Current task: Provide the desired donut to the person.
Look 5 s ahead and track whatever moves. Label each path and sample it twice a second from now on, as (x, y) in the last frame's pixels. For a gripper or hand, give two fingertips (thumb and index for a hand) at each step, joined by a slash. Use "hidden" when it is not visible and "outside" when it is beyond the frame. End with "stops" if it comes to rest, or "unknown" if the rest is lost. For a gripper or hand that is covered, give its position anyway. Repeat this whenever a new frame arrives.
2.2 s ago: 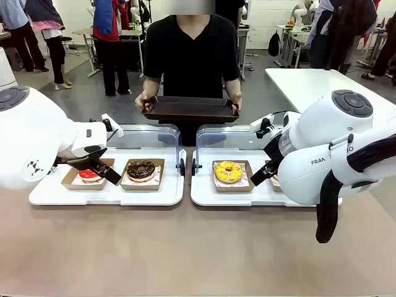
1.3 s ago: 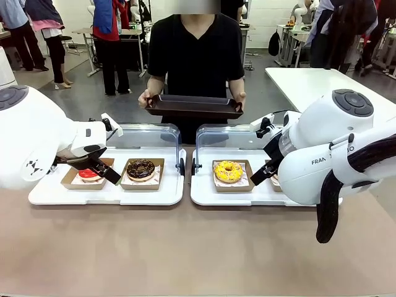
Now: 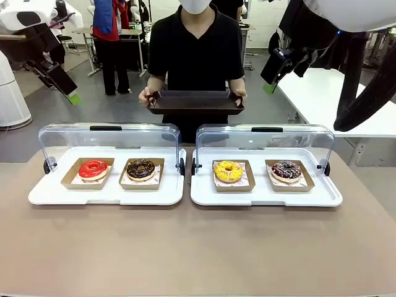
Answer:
dark serving tray with handles: (196, 103) (194, 103) (193, 103) (192, 103) (191, 101) (190, 100) (190, 99) stops
hand on the left: (148, 95)/(151, 102) (147, 95)/(150, 103) (146, 95)/(149, 103) (144, 95)/(147, 103) (142, 94)/(146, 100) (142, 92)/(145, 99) (139, 86)/(140, 94) (133, 76)/(133, 87) (128, 67)/(125, 79) (135, 81)/(132, 97) (141, 94)/(138, 115)
hand on the right: (239, 93)/(238, 103) (238, 93)/(237, 103) (236, 93)/(236, 103) (234, 92)/(235, 103) (232, 89)/(235, 100) (232, 89)/(236, 99) (233, 89)/(235, 98) (232, 88)/(235, 98) (232, 87)/(235, 97) (230, 86)/(233, 97) (228, 86)/(232, 96)
robot's left gripper: (77, 103)/(56, 88) (78, 111)/(58, 97) (31, 96)/(45, 95) outside/(24, 86) outside/(7, 70) outside/(3, 68) outside/(5, 72) stops
robot's right gripper: (296, 77)/(267, 92) (295, 84)/(266, 98) (328, 83)/(321, 73) (381, 79)/outside outside outside stops

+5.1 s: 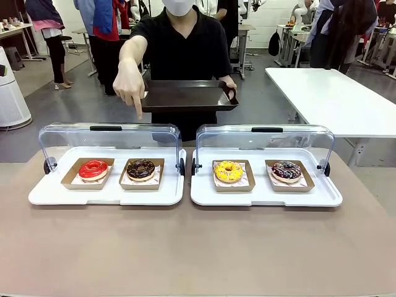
dark serving tray with handles: (187, 97) (188, 98) (189, 98) (192, 99) stops
hand on the right: (228, 85)/(231, 96) (228, 87)/(231, 98) (230, 87)/(233, 98) (233, 87)/(236, 99) (235, 88)/(238, 99) stops
robot's left gripper: outside/(5, 72) outside/(5, 72) (2, 82)/(25, 72) (69, 161)/(96, 142) (85, 204)/(106, 180) (88, 204)/(108, 181) (89, 202)/(110, 180) (109, 196)/(125, 177) (114, 192)/(126, 173) (115, 195)/(126, 176) (118, 197)/(126, 182)

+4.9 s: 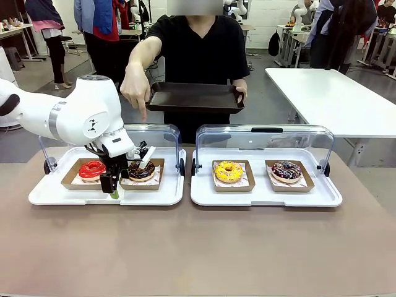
chocolate donut with yellow sprinkles in a paper box: (142, 174) (142, 174) (143, 176) (144, 177) (139, 167) (128, 123) (128, 95) (129, 92) (129, 91) (129, 91) (133, 90)
dark serving tray with handles: (195, 98) (196, 99) (195, 99) (194, 99) (194, 100) (195, 101) (195, 101) (193, 99) (190, 100) (185, 106) (182, 109)
hand on the left: (147, 101)/(145, 122) (147, 101)/(145, 123) (146, 101)/(144, 122) (145, 101)/(143, 122) (146, 93)/(144, 110) (145, 83)/(142, 91) (148, 86)/(145, 93) (148, 84)/(147, 95) (141, 86)/(139, 98) (130, 94)/(129, 105) (124, 99)/(123, 109)
hand on the right: (236, 88)/(239, 100) (237, 89)/(240, 100) (236, 89)/(240, 101) (236, 90)/(239, 101) (236, 90)/(239, 102) (237, 91)/(240, 102) (236, 91)/(240, 102) (239, 88)/(241, 100) (240, 89)/(242, 102) (238, 92)/(243, 106) (236, 93)/(243, 108)
robot's left gripper: (116, 198)/(126, 180) (120, 196)/(128, 182) (126, 195)/(129, 190) (127, 192)/(127, 191) (120, 183)/(120, 182) (98, 138)/(98, 138) (99, 99)/(99, 99) stops

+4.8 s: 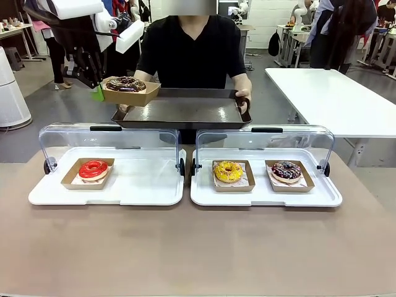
chocolate donut with yellow sprinkles in a paper box: (129, 91) (139, 87) (156, 92) (159, 103) (153, 108) (152, 107) (151, 106) (149, 105) (148, 103) (155, 91) (166, 91)
dark serving tray with handles: (183, 109) (181, 109) (181, 109) (180, 109) (179, 111) (179, 110) (179, 109) (178, 108) (177, 106) (181, 95) (189, 95)
hand on the left: (124, 99)/(123, 109) (123, 99)/(123, 108) (128, 97)/(122, 108) (128, 96)/(121, 108) (126, 97)/(120, 109) (126, 97)/(121, 108) (126, 96)/(120, 108) (127, 95)/(119, 107) (128, 93)/(119, 105) (135, 85)/(128, 95) (147, 86)/(141, 94)
hand on the right: (236, 94)/(243, 108) (236, 93)/(243, 108) (236, 93)/(242, 108) (235, 93)/(241, 109) (235, 94)/(241, 110) (235, 94)/(241, 110) (233, 94)/(240, 109) (232, 94)/(239, 108) (231, 92)/(238, 106) (233, 84)/(238, 95) (235, 84)/(238, 94)
robot's left gripper: (100, 99)/(100, 99) (104, 98)/(104, 98) (147, 90)/(147, 90) (140, 110)/(140, 109) (135, 117)/(137, 113) (133, 115)/(137, 108) (132, 112)/(139, 101) (131, 111)/(140, 99) (91, 83)/(104, 69) (9, 105)/(29, 88) (22, 118)/(41, 101)

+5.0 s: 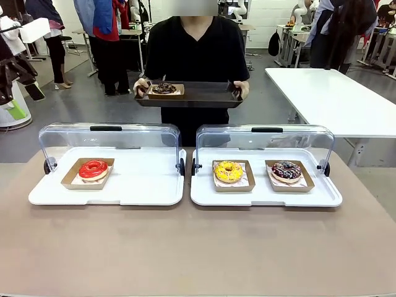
chocolate donut with yellow sprinkles in a paper box: (166, 91) (170, 94) (173, 97) (173, 97) (173, 97) (174, 94) (174, 95) (173, 95) (169, 94) (163, 96) (162, 96)
dark serving tray with handles: (189, 95) (193, 97) (195, 99) (196, 100) (195, 99) (195, 97) (196, 97) (195, 96) (191, 96) (186, 98) (184, 98)
hand on the left: (147, 86)/(141, 94) (151, 89)/(146, 98) (154, 92)/(149, 99) (154, 92)/(149, 99) (152, 90)/(148, 99) (146, 83)/(144, 97) (111, 78)/(102, 87) (84, 84)/(76, 102) (82, 99)/(76, 118) (75, 101)/(71, 120) (73, 99)/(70, 119)
robot's left gripper: (22, 118)/(41, 101) (22, 118)/(41, 101) outside/(15, 86) outside outside outside outside outside outside outside outside

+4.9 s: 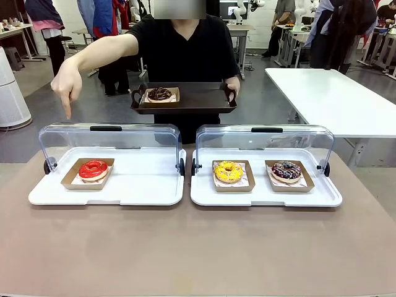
chocolate donut with yellow sprinkles in a paper box: (161, 97) (164, 96) (167, 95) (169, 95) stops
dark serving tray with handles: (184, 98) (187, 98) (189, 98) (191, 98) stops
hand on the left: (72, 100)/(69, 119) (77, 98)/(74, 117) (82, 96)/(80, 116) (86, 97)/(84, 118) stops
hand on the right: (228, 87)/(231, 98) (231, 87)/(235, 98) (235, 87)/(238, 98) stops
robot's left gripper: outside outside outside/(25, 174) (41, 198)/(62, 175) (50, 195)/(68, 173) (50, 194)/(68, 172) (56, 197)/(72, 176) (61, 194)/(74, 173) (60, 196)/(72, 176) (61, 194)/(73, 174) (66, 196)/(73, 184)

